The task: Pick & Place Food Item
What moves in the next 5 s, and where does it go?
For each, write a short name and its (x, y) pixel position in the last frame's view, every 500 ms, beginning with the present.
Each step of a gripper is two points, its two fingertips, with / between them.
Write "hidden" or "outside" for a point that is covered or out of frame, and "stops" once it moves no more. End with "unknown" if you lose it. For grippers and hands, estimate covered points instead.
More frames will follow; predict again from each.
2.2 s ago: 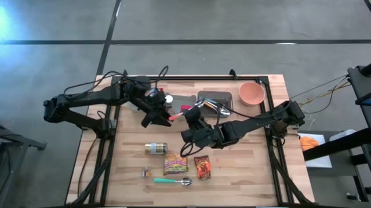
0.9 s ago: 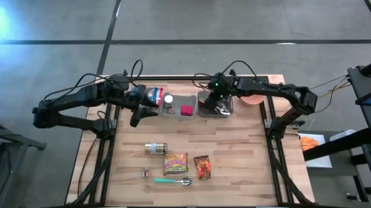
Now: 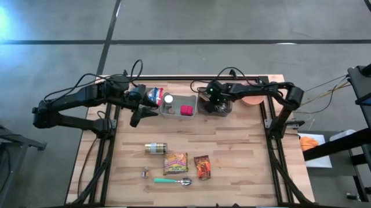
robot's left gripper: (159, 107)/(158, 114) (159, 107)/(158, 114) (159, 107)/(158, 114) (158, 108)/(157, 116) (158, 109)/(157, 117) (161, 108)/(161, 115) (162, 117)/(162, 124) (161, 122)/(160, 129) stops
robot's right gripper: (211, 101)/(211, 101) (212, 102)/(212, 102) (211, 106)/(213, 104) (210, 107)/(214, 101) (210, 106)/(214, 101) (209, 115)/(213, 108) (210, 144)/(210, 136) (204, 160)/(201, 153) (200, 166)/(196, 160) (199, 165)/(195, 158) (202, 164)/(206, 157)

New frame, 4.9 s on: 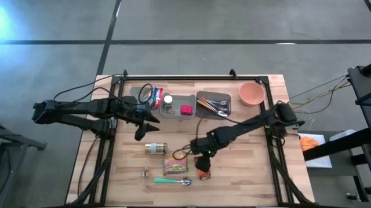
robot's right gripper: (201, 163)/(204, 156) (206, 170)/(212, 165) (204, 171)/(211, 167) (204, 173)/(211, 171) (203, 174)/(210, 172) (205, 173)/(205, 173) (205, 173)/(205, 173) (202, 175)/(207, 172) (202, 175)/(208, 172) (198, 177)/(203, 175) (200, 175)/(201, 175)

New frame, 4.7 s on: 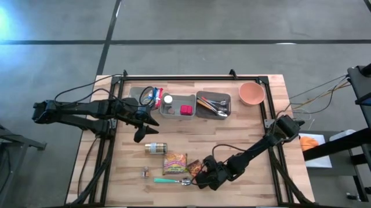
red seasoning packet: (198, 170) (201, 166) (198, 150) (194, 138) (190, 134) (188, 133) (187, 132) (186, 131) (185, 128) (180, 112) (180, 103)
robot's left gripper: (159, 126)/(158, 133) (160, 126)/(160, 133) (171, 128)/(171, 134) (181, 129)/(182, 134) (184, 128)/(185, 133) (185, 128)/(186, 133) (185, 130)/(185, 132) (185, 132)/(185, 132) (182, 129)/(182, 129) (174, 115)/(174, 115) (176, 96)/(176, 96)
robot's right gripper: (200, 176)/(202, 175) (204, 172)/(205, 172) (205, 157)/(206, 156) (201, 139)/(202, 138) (197, 138)/(198, 137) (194, 137)/(194, 136) (193, 135)/(194, 135) (191, 137)/(193, 132) (190, 140)/(195, 130) (197, 139)/(202, 130) (209, 131)/(214, 123)

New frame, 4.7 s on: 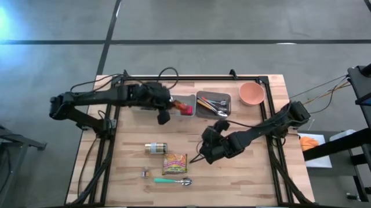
red seasoning packet: (179, 106) (180, 102) (182, 98) (183, 98) (183, 100) (183, 104) (183, 105) stops
robot's left gripper: (175, 106)/(175, 106) (178, 93)/(178, 93) (182, 93)/(182, 93) (180, 95)/(180, 95) (181, 98)/(181, 98) (181, 101)/(181, 101) (181, 103)/(181, 103) (181, 103)/(181, 103) (181, 103)/(181, 103) (181, 102)/(181, 104) (181, 98)/(182, 105)
robot's right gripper: (202, 135)/(208, 127) (210, 128)/(216, 120) (217, 127)/(222, 119) stops

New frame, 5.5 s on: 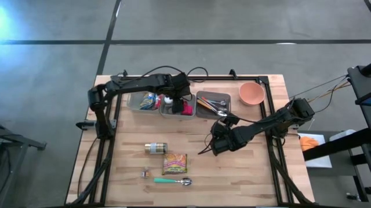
robot's left gripper: (181, 94)/(182, 102) (174, 92)/(176, 100) (160, 107)/(161, 114) (152, 119)/(155, 126) (148, 122)/(152, 128) (152, 121)/(155, 128) (159, 136)/(159, 144) (160, 158)/(158, 167) (161, 172)/(162, 179) (162, 168)/(164, 175) (163, 167)/(165, 175)
robot's right gripper: (215, 129)/(220, 121) (215, 129)/(220, 121) (214, 132)/(219, 123) (201, 140)/(204, 130) (190, 138)/(191, 128) (194, 151)/(199, 143) (194, 155)/(198, 146) (192, 153)/(196, 144) (191, 155)/(195, 146) (192, 160)/(196, 151) (192, 159)/(196, 150)

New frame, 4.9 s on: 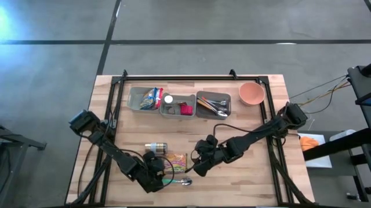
yellow noodle packet: (174, 164) (175, 163) (176, 162) (176, 163) (175, 164) (171, 161) (165, 148) (153, 119) hidden hidden hidden
robot's left gripper: (162, 167)/(165, 175) (163, 167)/(165, 174) (164, 168)/(165, 172) (165, 170)/(165, 170) (166, 169)/(166, 169) (166, 163)/(166, 163) (160, 150)/(160, 150) (148, 118)/(148, 118) (138, 92)/(138, 92) (134, 91)/(134, 91) (134, 98)/(134, 98)

